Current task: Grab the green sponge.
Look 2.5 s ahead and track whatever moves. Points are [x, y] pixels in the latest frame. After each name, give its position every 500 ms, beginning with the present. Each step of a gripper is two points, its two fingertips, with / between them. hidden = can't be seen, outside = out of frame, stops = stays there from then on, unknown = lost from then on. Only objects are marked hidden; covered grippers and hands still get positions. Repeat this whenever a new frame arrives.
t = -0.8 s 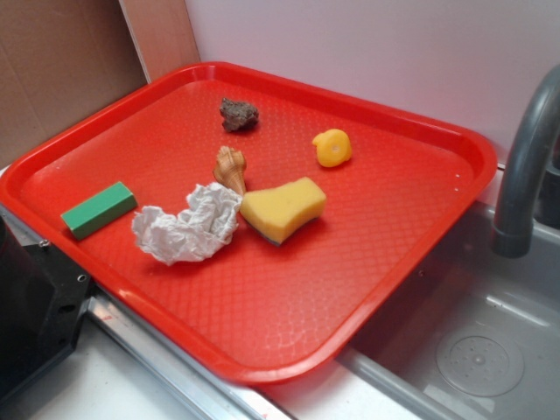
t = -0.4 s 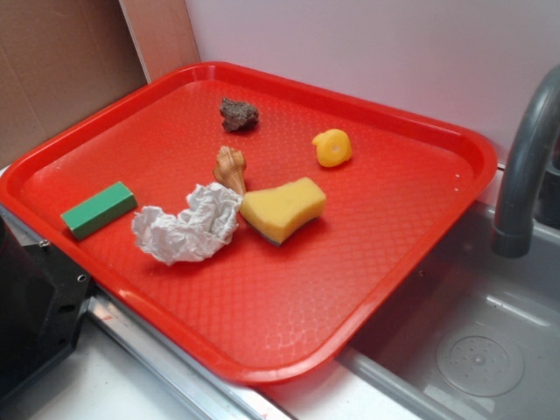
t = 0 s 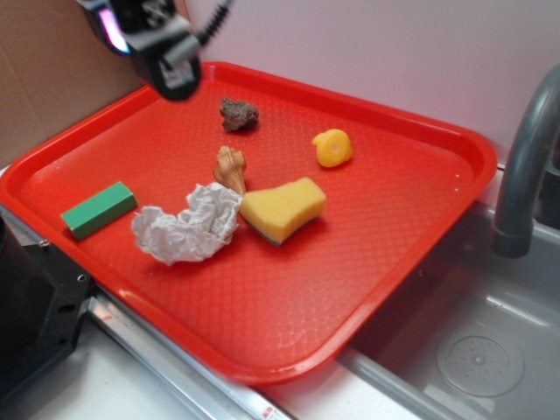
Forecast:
yellow sponge with green scouring pad: [283, 210] [283, 210] [283, 210] [310, 223] [309, 209] [249, 136]
tan spiral seashell: [231, 172] [231, 172] [231, 172] [245, 160] stops
robot's right gripper: [136, 52]/[180, 82] [230, 154]/[291, 185] [239, 176]/[294, 205] [291, 227]/[336, 268] [299, 230]/[330, 260] [245, 140]/[267, 154]

